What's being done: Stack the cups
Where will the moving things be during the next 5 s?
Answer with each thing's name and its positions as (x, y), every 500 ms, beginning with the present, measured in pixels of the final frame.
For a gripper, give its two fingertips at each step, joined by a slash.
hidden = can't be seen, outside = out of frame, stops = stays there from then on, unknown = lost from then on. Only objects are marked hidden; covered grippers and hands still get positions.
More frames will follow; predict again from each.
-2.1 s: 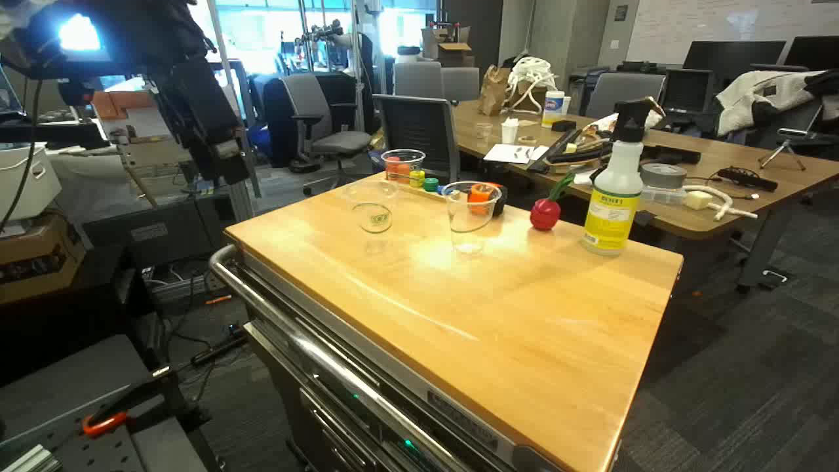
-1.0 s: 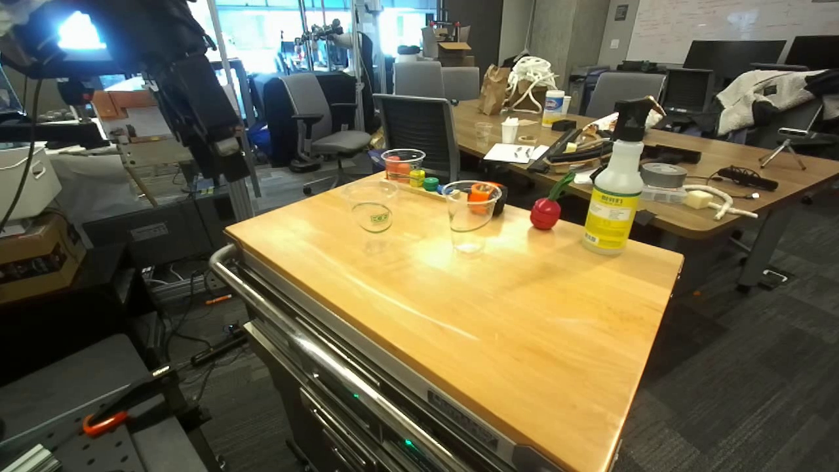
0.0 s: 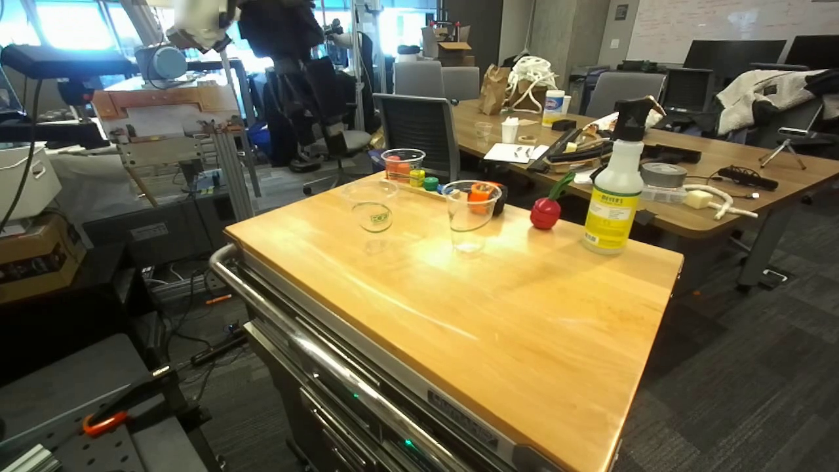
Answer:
clear plastic cup with green logo: (374, 218) (374, 218) (374, 218) (374, 218) (374, 217) (374, 203) (404, 161) (441, 146) (455, 158) (460, 173) (460, 195)
gripper: (340, 155)/(310, 147) (365, 186)/(335, 174) (384, 203)/(354, 191) (392, 215)/(368, 204) (387, 217)/(380, 213) (379, 208)/(377, 207) (412, 150)/(411, 149) (462, 136)/(460, 134) (473, 153)/(471, 152) (476, 166)/(475, 165) (471, 189)/(470, 188)

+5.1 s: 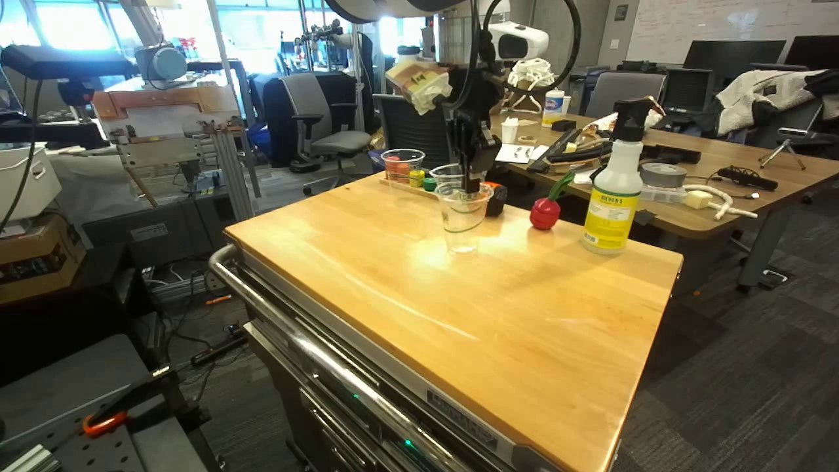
clear plastic cup with green logo: (460, 202) (460, 207) (459, 211) (459, 215) (457, 215) (455, 214) (444, 199) (422, 107) (409, 104) (397, 108) (395, 120)
clear plastic cup with green stripe: (463, 218) (461, 218) (460, 219) (459, 219) (457, 220) (455, 219) (444, 205) (423, 112) (411, 110) (398, 113) (396, 125)
gripper: (473, 193)/(469, 190) (489, 189)/(471, 173) (492, 186)/(466, 165) (477, 210)/(451, 188) (469, 227)/(453, 213) (470, 210)/(467, 208) (455, 193)/(454, 191) (433, 94)/(431, 92) (405, 71)/(403, 70) (404, 96)/(401, 94) (409, 105)/(407, 104)

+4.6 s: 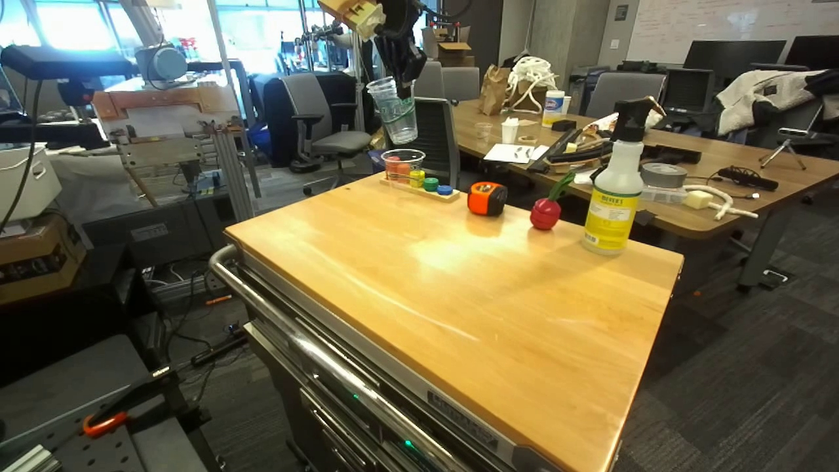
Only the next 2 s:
clear plastic cup with green logo: (395, 109) (395, 123) (396, 137) (399, 146) (403, 167)
clear plastic cup with green stripe: (396, 114) (396, 128) (397, 142) (400, 151) (403, 171)
gripper: (406, 98)/(404, 97) (409, 108)/(407, 106) (408, 127)/(406, 126) (409, 138)/(407, 137) (415, 139)/(405, 132)

